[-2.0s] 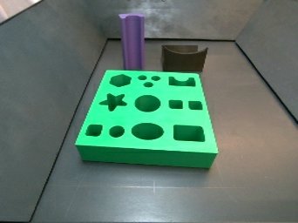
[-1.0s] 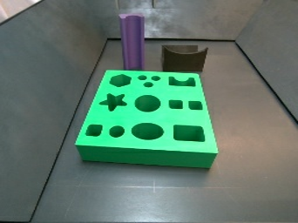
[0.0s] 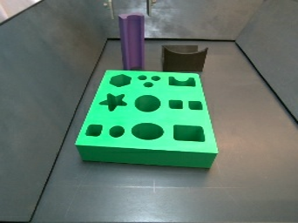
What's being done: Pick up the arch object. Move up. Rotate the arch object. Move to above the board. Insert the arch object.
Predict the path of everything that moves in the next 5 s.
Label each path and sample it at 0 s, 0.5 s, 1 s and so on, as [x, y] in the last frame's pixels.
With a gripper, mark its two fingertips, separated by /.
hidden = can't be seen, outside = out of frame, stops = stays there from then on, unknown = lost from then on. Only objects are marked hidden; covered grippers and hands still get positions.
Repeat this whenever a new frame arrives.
purple arch block: [132, 42] [133, 42] [134, 41] [136, 41] [136, 41] [136, 34] [136, 21] [133, 14] stops
gripper: [148, 15]/[116, 18] [150, 18]/[121, 22] [144, 24]/[128, 27] [143, 23]/[130, 26] [143, 23]/[130, 26] [146, 19]/[133, 21] [143, 1]/[129, 3] outside outside outside outside

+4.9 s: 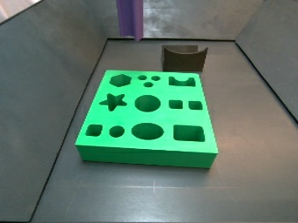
purple arch block: [130, 14] [130, 14] [131, 15] [131, 15] [130, 15] [131, 15] [132, 15] [132, 15] [131, 26] [131, 37] [131, 42]
gripper: outside outside outside outside outside outside outside outside outside [123, 13]/[138, 14] [125, 26]/[139, 26]

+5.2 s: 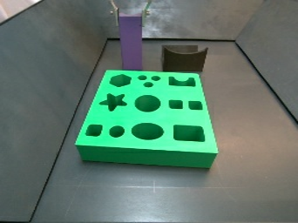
gripper: [125, 26]/[139, 26] [125, 26]/[139, 26] [117, 22]/[148, 22] [114, 2]/[147, 2] [114, 3]/outside [116, 4]/outside [121, 5]/outside [126, 6]/outside [132, 6]/outside [137, 5]/outside [142, 4]/outside

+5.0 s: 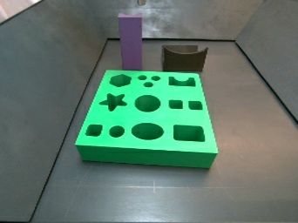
purple arch block: [131, 42] [131, 42] [131, 42] [131, 42] [129, 43] [127, 34] [122, 19] [119, 9] [120, 6] [126, 6] [134, 7]
gripper: [142, 4]/outside [145, 3]/[116, 0] [146, 2]/[114, 2] [145, 13]/[114, 12] [145, 31]/[115, 30] [135, 22]/[121, 22] [130, 1]/[116, 0] outside outside outside outside

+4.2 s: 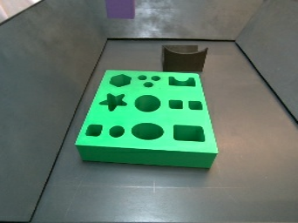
purple arch block: [121, 5] [129, 7] [138, 8] [146, 9] [146, 10] [144, 11] [152, 15] [165, 23] [176, 32] [183, 34] [190, 37]
gripper: outside outside outside outside outside outside outside [180, 4]/[159, 4] [191, 10]/[170, 9] [197, 14]/[176, 12] [204, 20]/[184, 18]

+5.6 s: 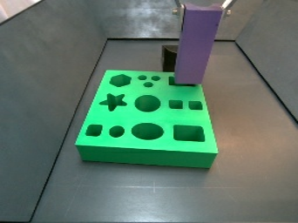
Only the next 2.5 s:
purple arch block: [196, 45] [188, 48] [191, 48] [190, 53] [188, 61] [186, 68]
gripper: [208, 32]/[189, 31] [200, 35]/[181, 34] [206, 34]/[187, 33] [201, 37]/[183, 36] [198, 47]/[180, 46] [196, 58]/[179, 57]

